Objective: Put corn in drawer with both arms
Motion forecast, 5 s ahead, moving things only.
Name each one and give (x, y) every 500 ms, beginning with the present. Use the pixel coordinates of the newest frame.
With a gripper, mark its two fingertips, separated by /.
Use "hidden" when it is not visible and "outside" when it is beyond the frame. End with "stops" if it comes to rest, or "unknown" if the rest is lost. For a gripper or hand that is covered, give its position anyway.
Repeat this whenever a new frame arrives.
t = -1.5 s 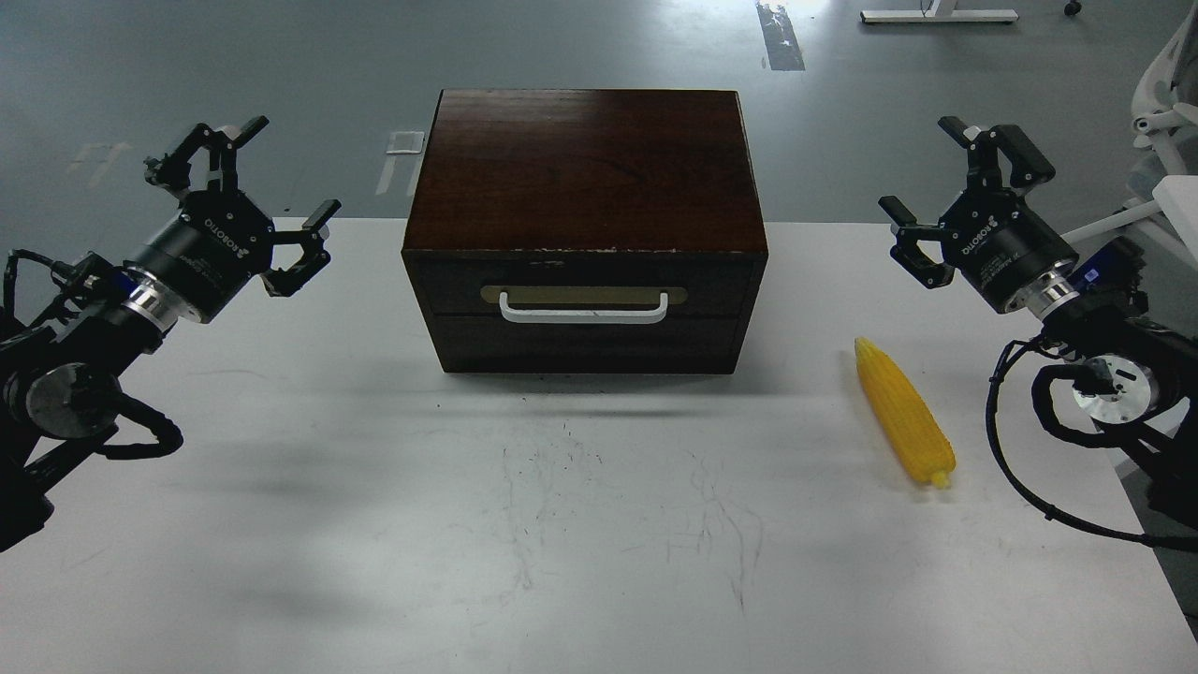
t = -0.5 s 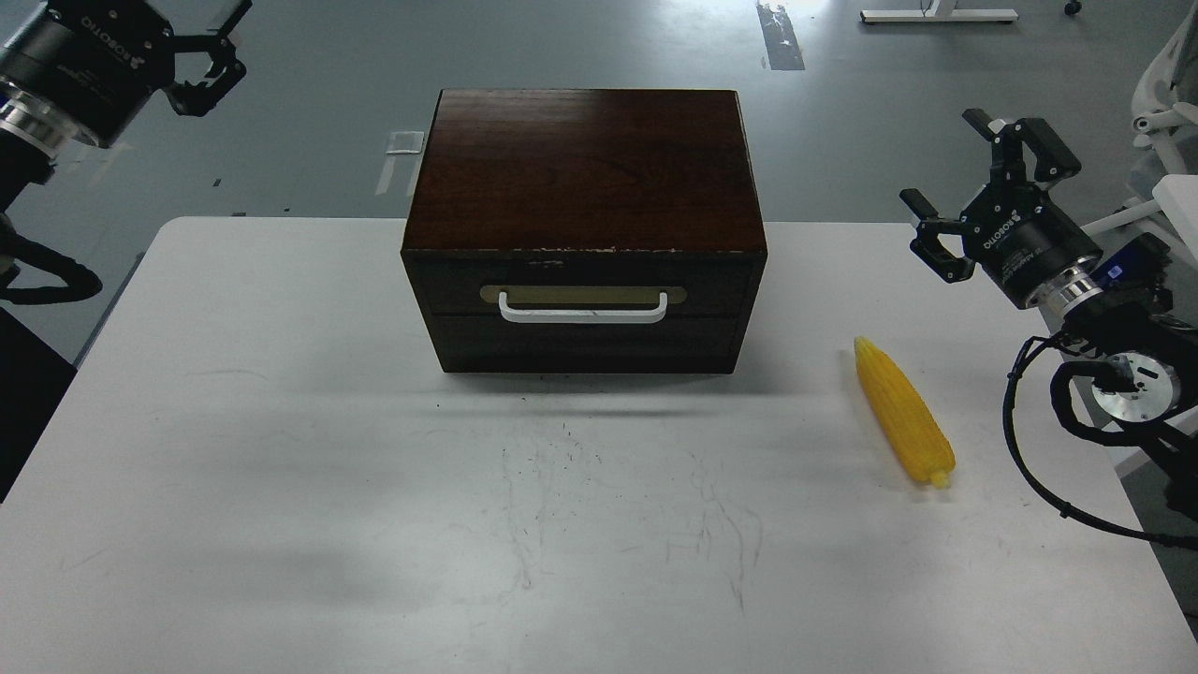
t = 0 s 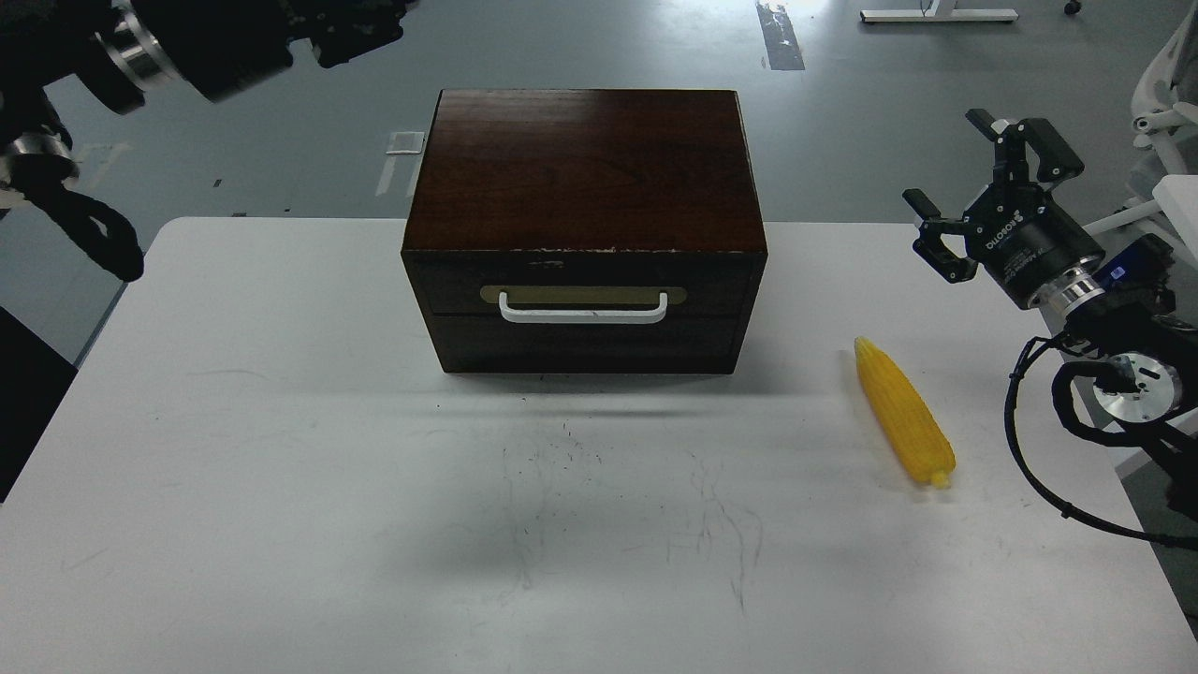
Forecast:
dark wooden drawer with white handle: (584, 290) (584, 290) (584, 290) (584, 290) (584, 290) (584, 295) (586, 317) (585, 328) stops
robot's left gripper: outside (725, 232)/(681, 167) (638, 376)/(620, 293) (619, 372)/(601, 292) (603, 376)/(583, 299) (610, 399)/(594, 321) (634, 473)/(630, 384) (627, 499)/(630, 405) (745, 327)/(702, 281) outside/(491, 63) (248, 90)/(319, 170)
robot's right gripper: (973, 115)/(912, 189) (975, 115)/(913, 188) (975, 115)/(914, 189) (973, 123)/(913, 196) (979, 123)/(918, 196) (988, 125)/(927, 198) (991, 124)/(930, 197) (990, 124)/(929, 197) (1000, 122)/(939, 195) (1060, 90)/(993, 167) (1030, 121)/(980, 198)

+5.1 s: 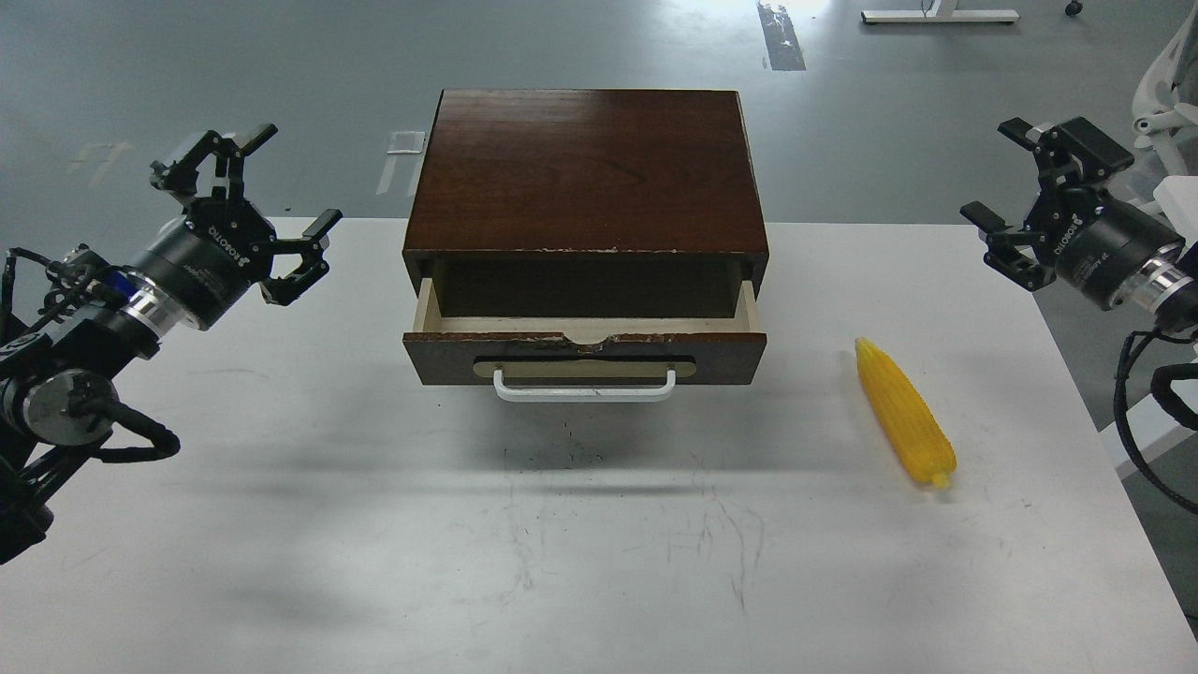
yellow corn cob: (904, 412) (904, 412) (904, 412) (903, 412) (902, 412) (922, 387) (873, 228) (698, 165) (535, 237) (551, 261) (564, 281)
robot's left gripper: (261, 125)/(326, 201) (268, 139)/(331, 213) (283, 140)/(345, 213) (288, 140)/(350, 213) (286, 138)/(350, 211) (285, 135)/(348, 208) (286, 128)/(350, 202) (278, 120)/(344, 194) (272, 113)/(338, 188) stops
robot's right gripper: (1005, 127)/(968, 204) (946, 226)/(980, 261) (911, 351)/(967, 339) (887, 397)/(938, 382) (887, 421)/(903, 416) (915, 415)/(915, 415) (891, 232)/(891, 232) (675, 172)/(675, 172) (553, 249)/(553, 249) (577, 276)/(577, 276) (584, 294)/(584, 294)

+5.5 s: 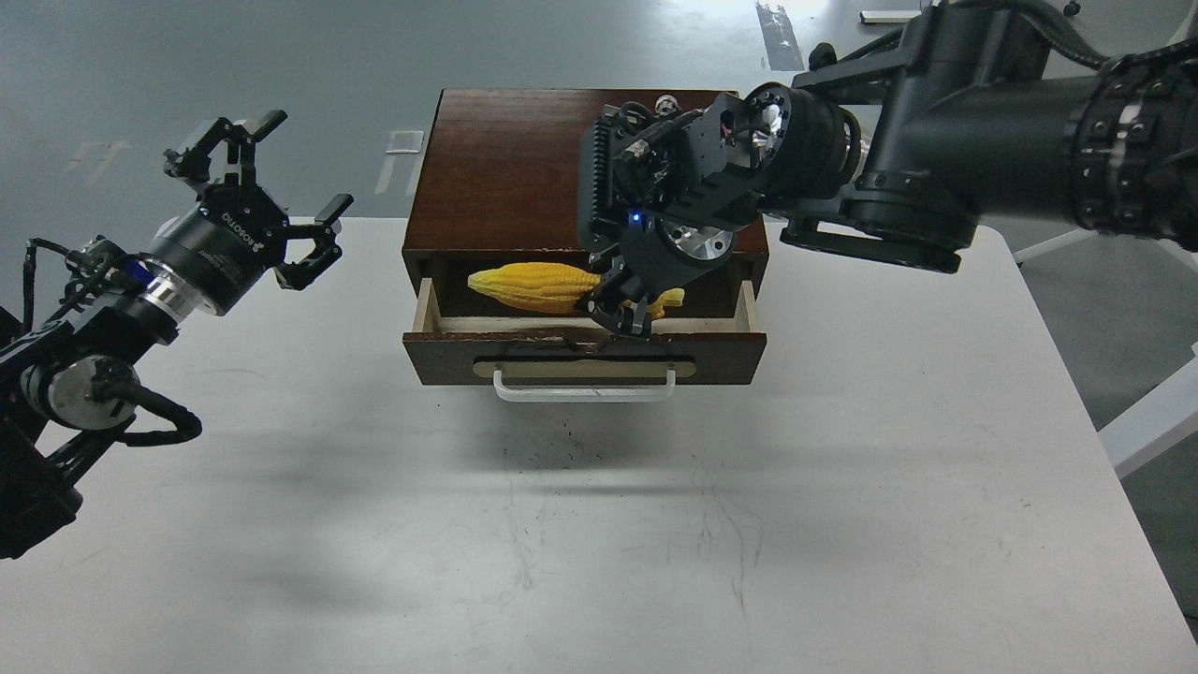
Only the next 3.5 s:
robot's right gripper: (589, 310)/(590, 290) (588, 325)/(590, 279) (588, 333)/(591, 277) (574, 319)/(577, 262) (600, 141)/(651, 78) (795, 32)/(823, 80) (916, 95)/(883, 169) unknown

